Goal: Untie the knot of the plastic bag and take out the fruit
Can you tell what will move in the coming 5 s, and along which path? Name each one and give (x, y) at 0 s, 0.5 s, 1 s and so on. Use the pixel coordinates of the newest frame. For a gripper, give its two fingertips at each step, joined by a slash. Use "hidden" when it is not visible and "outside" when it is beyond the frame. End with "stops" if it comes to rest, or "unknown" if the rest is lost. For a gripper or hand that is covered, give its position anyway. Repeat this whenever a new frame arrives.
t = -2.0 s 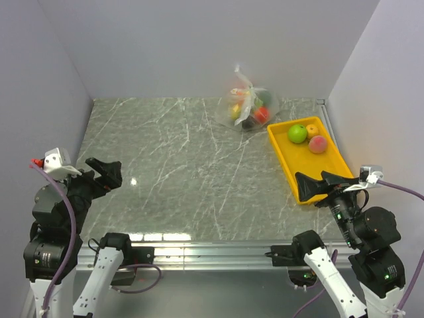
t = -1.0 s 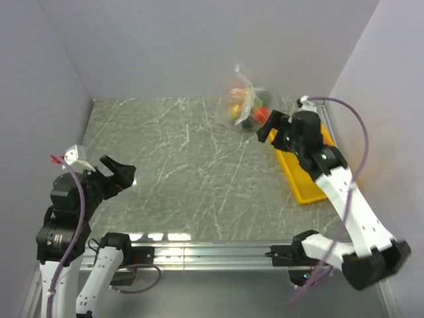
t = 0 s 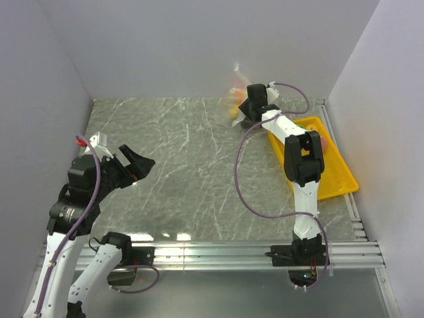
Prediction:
clear plastic bag: (246, 104) (233, 132) (201, 180) (201, 180) (202, 179) (207, 180) (206, 181) (204, 184) (204, 180) stops
dark purple fruit: (248, 123) (235, 150) (202, 202) (201, 201) (201, 198) (199, 190) (199, 191) (197, 192) (188, 193) (185, 191) (185, 191)
red apple: hidden hidden (216, 190) (216, 188) (215, 186) (227, 183) (226, 185) (224, 186) (221, 193) (214, 194) (214, 194)
orange: (238, 97) (224, 124) (187, 173) (190, 172) (186, 170) (195, 167) (196, 167) (193, 169) (195, 173) (193, 170) (193, 170)
dark green avocado: hidden hidden hidden (212, 169) (212, 167) (219, 165) hidden hidden (220, 177) (216, 177) (216, 177)
round green fruit: (234, 113) (220, 140) (183, 193) (179, 194) (181, 190) (185, 185) (185, 186) (183, 186) (174, 180) (172, 177) hidden
robot's left gripper: (135, 169)/(154, 160) (143, 171)/(161, 163) (158, 179)/(174, 173) (180, 186)/(198, 181) (187, 179)/(187, 179) (164, 179)/(164, 179) (165, 181)/(165, 181) (160, 184)/(160, 184) (155, 166)/(155, 166) (169, 167)/(184, 160) (177, 184)/(190, 174)
robot's right gripper: (243, 107)/(247, 112) (234, 135)/(234, 135) (195, 179)/(212, 181) (216, 165)/(234, 164) (223, 170)/(223, 170) (249, 173)/(259, 174) (209, 170)/(221, 159) (219, 168)/(219, 168) (243, 164)/(243, 164) (236, 167)/(236, 167) (231, 168)/(231, 168)

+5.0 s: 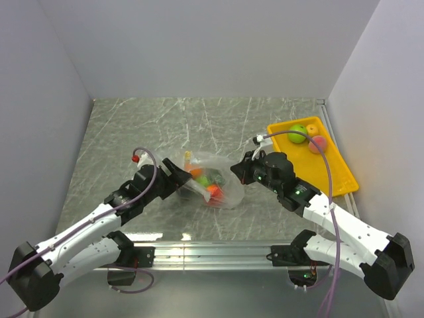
clear plastic bag: (205, 180) (200, 174) (201, 167) (202, 174) (203, 173) (201, 179) (207, 180) (213, 180) (218, 178) stops
dark purple fruit: (185, 191) (184, 188) (195, 183) (195, 184) (195, 184) (197, 185) hidden (200, 182) (207, 183) (208, 174) (210, 173)
bumpy light green fruit: (203, 182) (201, 183) (211, 176) (211, 179) hidden hidden hidden (208, 181) (219, 174) (219, 169) (219, 170)
red apple: (214, 194) (213, 191) (227, 178) (228, 181) (227, 182) (229, 183) hidden hidden (235, 174) (236, 170) (237, 170)
orange: (193, 170) (191, 167) (195, 168) (192, 169) (192, 170) (194, 173) (194, 172) (198, 172) (203, 163) stops
dark green avocado: (216, 177) (215, 175) (222, 164) hidden hidden (225, 166) hidden hidden (223, 160) hidden (227, 160)
round green fruit: hidden (172, 175) (178, 176) (177, 174) (177, 174) (181, 173) (182, 168) hidden (193, 186) hidden hidden
robot's left gripper: (177, 185)/(191, 175) (168, 151)/(168, 151) (157, 158)/(157, 158) (161, 173)/(161, 173) (164, 174)/(164, 174) (161, 174)/(164, 172) (159, 148)/(170, 150) (190, 168)/(199, 168) (176, 215)/(187, 213) (181, 187)/(197, 184) (177, 176)/(197, 172)
robot's right gripper: (231, 167)/(231, 167) (241, 158)/(241, 158) (244, 155)/(251, 153) (194, 156)/(203, 149) (191, 172)/(198, 168) (205, 214)/(211, 210) (201, 189)/(208, 186) (207, 190)/(213, 188) (231, 160)/(242, 162) (223, 160)/(234, 158) (233, 160)/(243, 158)

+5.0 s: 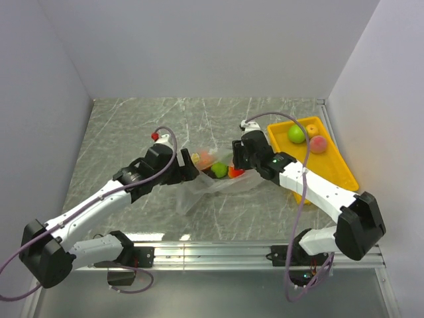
clear plastic bag: (218, 176) (222, 173) (225, 167) (224, 164) (219, 175) stops
dark purple fruit: (210, 173) (213, 172) hidden hidden hidden (216, 178) (217, 178) (217, 179) (217, 164) (269, 126) (299, 159)
red apple: (237, 170) (238, 169) (239, 163) (239, 162) (239, 166) hidden (241, 162) (241, 162) (239, 165) stops
dark green avocado: (227, 160) hidden hidden hidden (230, 152) hidden hidden hidden hidden (229, 151) (229, 151)
round green fruit: hidden (196, 172) (195, 170) (192, 168) (190, 172) (189, 173) stops
robot's left gripper: (178, 176)/(198, 172) (188, 181)/(202, 179) (198, 172)/(198, 172) (191, 174)/(191, 174) (191, 174)/(191, 174) (189, 177)/(189, 177) (188, 177)/(188, 177) (186, 179)/(186, 179) stops
robot's right gripper: (234, 161)/(244, 159) (230, 160)/(240, 160) (202, 176)/(210, 174) (208, 159)/(216, 157) (210, 200)/(217, 196) (215, 172)/(225, 170) (208, 174)/(223, 174) (209, 176)/(222, 176) (210, 155)/(222, 152) (276, 116)/(290, 121) (315, 153)/(325, 164)

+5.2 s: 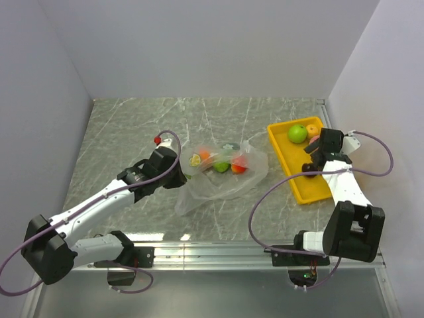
clear plastic bag: (219, 174) (221, 172) (221, 168) (224, 164) (223, 161) (224, 159) (224, 158) (218, 161) stops
dark purple fruit: (309, 170) hidden (330, 176) (335, 176) hidden (320, 169) hidden (309, 166) (308, 167) (310, 168) (313, 170)
bumpy light green fruit: (221, 166) (221, 165) (220, 164) (221, 163) (221, 158) (220, 157) (222, 155) (220, 150) (261, 140) (298, 137) (295, 148)
red apple: (238, 165) (238, 164) (238, 164) (238, 162) (238, 158) (240, 148) hidden hidden hidden (234, 150) (234, 150)
dark green avocado: (229, 151) (229, 151) hidden hidden hidden hidden hidden (218, 142) stops
round green fruit: (186, 174) (187, 170) (192, 162) (192, 162) (190, 161) (190, 164) (189, 166) (183, 168) (179, 170) stops
robot's left gripper: (186, 180)/(186, 180) (188, 173)/(188, 173) (194, 164)/(194, 164) (193, 164)/(193, 164) (192, 165)/(192, 165) (194, 171)/(194, 171) (192, 173)/(192, 173) (185, 171)/(185, 171) (179, 178)/(179, 178) stops
robot's right gripper: (313, 152)/(326, 169) (278, 128)/(297, 135) (215, 158)/(229, 150) (213, 168)/(222, 163) (210, 157)/(228, 151) (215, 155)/(232, 154) (214, 155)/(228, 155) (205, 161)/(218, 158) (252, 133)/(268, 135) (303, 141)/(314, 152) (301, 140)/(316, 155)

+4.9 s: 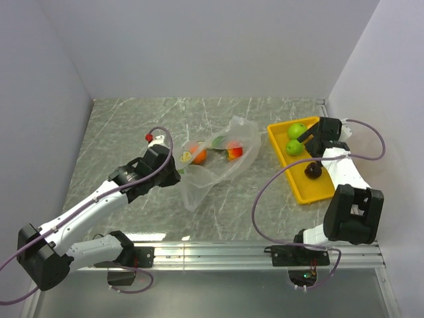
clear plastic bag: (217, 160) (217, 159) (213, 166) (207, 175) (212, 172) (218, 168) (219, 167) (211, 166) (211, 164) (211, 163) (216, 164)
red apple: (234, 150) (233, 150) (233, 155) (233, 162) (235, 160) (238, 157) (235, 161) (224, 164) (227, 160) stops
orange: (197, 154) (197, 154) (197, 155) (196, 155) (200, 156) (203, 157) (199, 157) (189, 160) (193, 160) hidden (195, 156)
dark green avocado: (219, 143) (218, 143) (217, 148) (216, 156) (222, 154) (228, 152) (217, 154) (209, 156) (212, 155) (214, 154) hidden
robot's left gripper: (180, 176)/(180, 176) (181, 176)/(181, 176) (182, 174)/(182, 174) (180, 178)/(180, 178) (176, 178)/(176, 178) (182, 175)/(182, 175) (186, 177)/(186, 177) (176, 178)/(176, 178) (166, 157)/(183, 156) (203, 165)/(218, 174) (219, 177)/(230, 189)
robot's right gripper: (302, 142)/(316, 158) (246, 133)/(261, 135) (205, 158)/(213, 157) (192, 198)/(201, 195) (205, 163)/(216, 162) (235, 149)/(253, 150) (220, 172)/(235, 171) (210, 162)/(226, 155) (207, 163)/(221, 158) (212, 158)/(226, 155) (222, 152)/(234, 151)

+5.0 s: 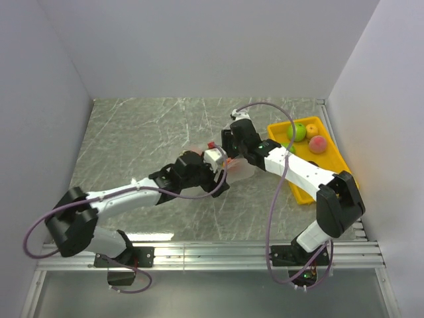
clear plastic bag: (215, 164) (219, 170) (216, 167) (213, 172) (211, 174) (211, 173) (212, 172) (214, 171) (213, 170) (213, 171) (212, 173)
red apple: (230, 161) (227, 168) (224, 168) (224, 169) (224, 171) (224, 172) (225, 172) (225, 171) (221, 170) (222, 175) (223, 164)
orange: (195, 156) (195, 164) (194, 162) stops
robot's left gripper: (218, 174)/(229, 187) (228, 223)/(232, 230) (221, 196)/(236, 212) (197, 163)/(219, 171) (181, 164)/(203, 167) (181, 169)/(202, 171) stops
robot's right gripper: (222, 151)/(234, 150) (225, 143)/(236, 145) (219, 139)/(230, 141) (214, 151)/(225, 152) (204, 163)/(215, 159) (209, 164)/(223, 160) (200, 175)/(212, 168) (213, 168)/(229, 162) (211, 168)/(227, 161) (210, 175)/(226, 167) (207, 162)/(225, 154)

